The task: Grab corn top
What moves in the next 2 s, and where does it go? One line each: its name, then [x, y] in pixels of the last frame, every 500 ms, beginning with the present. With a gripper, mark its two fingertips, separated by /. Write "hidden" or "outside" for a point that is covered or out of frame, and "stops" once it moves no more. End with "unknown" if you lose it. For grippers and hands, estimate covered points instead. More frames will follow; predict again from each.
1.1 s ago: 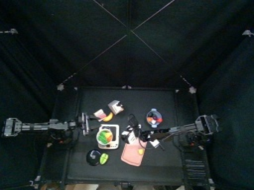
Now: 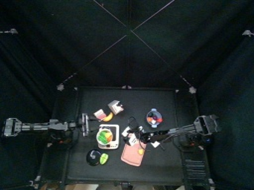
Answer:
robot's right gripper: [122, 138]/[127, 132] [122, 138]/[127, 132] [129, 143]/[135, 138] [137, 154]/[144, 149] [135, 154]/[142, 149]

